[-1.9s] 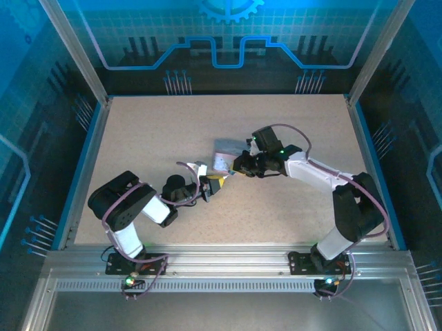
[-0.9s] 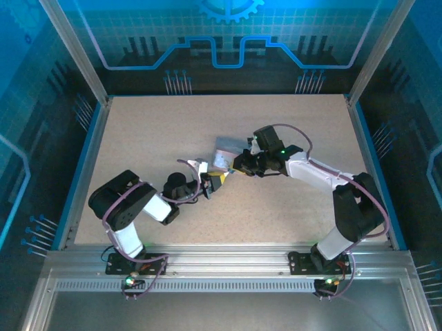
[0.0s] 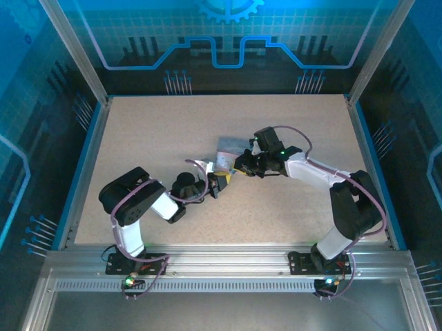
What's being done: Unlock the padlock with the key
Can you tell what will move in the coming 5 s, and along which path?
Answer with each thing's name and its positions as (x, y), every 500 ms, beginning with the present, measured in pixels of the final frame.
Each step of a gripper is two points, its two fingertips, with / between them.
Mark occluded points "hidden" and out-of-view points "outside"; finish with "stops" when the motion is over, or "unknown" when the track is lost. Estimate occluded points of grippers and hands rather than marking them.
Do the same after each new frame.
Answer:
light blue cartoon tin box: (239, 156) (239, 159) (239, 163) stops
small blue padlock: (233, 171) (233, 177) (233, 187) (234, 187) (235, 188) (235, 188) (235, 188) (236, 188) (237, 189) stops
small key: (231, 174) (231, 181) (231, 192) (232, 193) (233, 193) (233, 194) (233, 193) (234, 193) (235, 195) stops
robot's left gripper: (229, 176)/(229, 176) (229, 182)/(229, 182) (231, 193)/(231, 193) (231, 193)/(231, 193) (231, 193)/(231, 193) (231, 193)/(231, 193) (232, 193)/(232, 193) (232, 192)/(232, 192) (233, 194)/(233, 194) (233, 196)/(233, 196) (234, 199)/(234, 199)
robot's right gripper: (234, 168)/(236, 169) (233, 175)/(235, 175) (227, 184)/(237, 187) (228, 185)/(242, 188) (238, 190)/(246, 195) (232, 183)/(238, 187) (231, 181)/(239, 188) (235, 183)/(237, 184) (238, 186)/(239, 187) (239, 187)/(240, 188) (239, 189)/(240, 190)

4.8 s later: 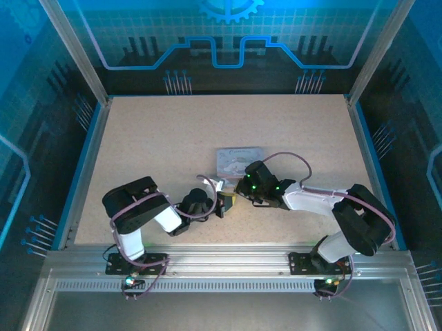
small blue padlock: (237, 191) (237, 191) (235, 190) (233, 188) (232, 187) (231, 185) (230, 185) stops
small key: (235, 197) (235, 197) (233, 196) (231, 194) (231, 192) (230, 191) (229, 191) (229, 191) (229, 191) (229, 191) (226, 189)
robot's left gripper: (233, 197)/(233, 197) (234, 199)/(234, 199) (230, 195)/(233, 197) (226, 194)/(230, 193) (227, 193)/(231, 191) (229, 192)/(230, 192) (229, 192)/(229, 192) (228, 192)/(228, 192) (228, 192)/(228, 192) (228, 191)/(228, 191) (226, 189)/(226, 189)
robot's right gripper: (239, 188)/(240, 189) (240, 190)/(241, 190) (238, 189)/(238, 189) (235, 189)/(235, 189) (234, 189)/(234, 189) (234, 186)/(234, 186) (233, 187)/(237, 191) (234, 187)/(241, 192) (236, 184)/(244, 188) (226, 186)/(233, 190) (226, 183)/(228, 184)

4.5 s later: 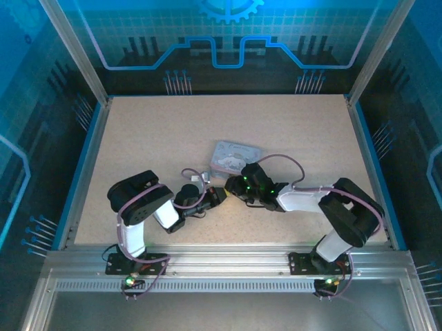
robot's left gripper: (228, 191)/(228, 191) (226, 189)/(226, 189) (228, 191)/(228, 191) (229, 193)/(229, 193) (228, 194)/(230, 193) (222, 195)/(228, 193) (206, 187)/(212, 185) (199, 167)/(207, 165) (200, 170)/(209, 168) (203, 170)/(210, 167) (211, 168)/(218, 166)
robot's right gripper: (227, 186)/(233, 190) (226, 183)/(228, 184) (229, 186)/(231, 187) (227, 185)/(233, 189) (231, 187)/(232, 188) (232, 183)/(233, 183) (234, 187)/(234, 187) (233, 184)/(233, 184) (234, 182)/(235, 182) (237, 182)/(237, 182) (242, 178)/(242, 178)

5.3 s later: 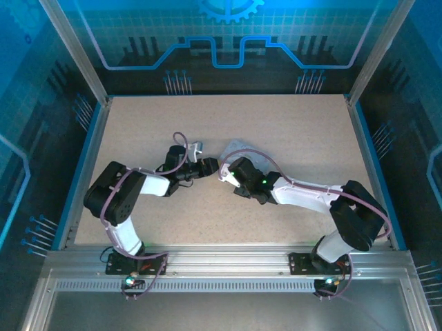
small blue padlock: (237, 185) (235, 184) (232, 181) (221, 189) (213, 205) (216, 207) stops
small key: (235, 192) (233, 190) (232, 188) (223, 198) (214, 214) stops
robot's left gripper: (214, 166)/(220, 164) (218, 168)/(225, 167) (212, 161)/(220, 160) (187, 160)/(198, 159) (176, 181)/(188, 178) (171, 185)/(186, 183) (153, 166)/(177, 165) (134, 166)/(159, 163) (140, 161)/(163, 159) (140, 153)/(164, 151) (141, 153)/(164, 151)
robot's right gripper: (241, 178)/(242, 178) (236, 177)/(236, 177) (233, 171)/(233, 171) (225, 186)/(225, 186) (214, 206)/(214, 206) (220, 206)/(233, 206) (285, 172)/(311, 175) (307, 169)/(331, 176) (298, 154)/(322, 157) (289, 156)/(312, 154) (289, 155)/(312, 154)

